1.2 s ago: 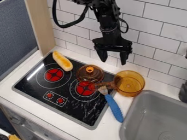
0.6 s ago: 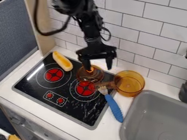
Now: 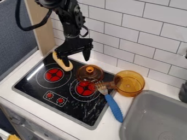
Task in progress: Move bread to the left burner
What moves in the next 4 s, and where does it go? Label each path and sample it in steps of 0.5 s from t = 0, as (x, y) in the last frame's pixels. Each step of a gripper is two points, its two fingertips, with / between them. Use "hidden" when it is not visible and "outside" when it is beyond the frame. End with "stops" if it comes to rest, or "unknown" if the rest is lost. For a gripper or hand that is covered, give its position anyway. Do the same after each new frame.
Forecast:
toy bread loaf: (63, 61) (63, 61) (63, 61) (62, 60) (61, 57) (58, 65) (55, 80) (54, 81) (53, 82)
black robot gripper: (67, 67)/(87, 61) (60, 68)/(76, 61) (57, 68)/(71, 63) (55, 66)/(70, 62) (53, 63)/(69, 61) (51, 69)/(66, 70) (49, 82)/(63, 84) (46, 84)/(59, 86) (45, 85)/(57, 88)

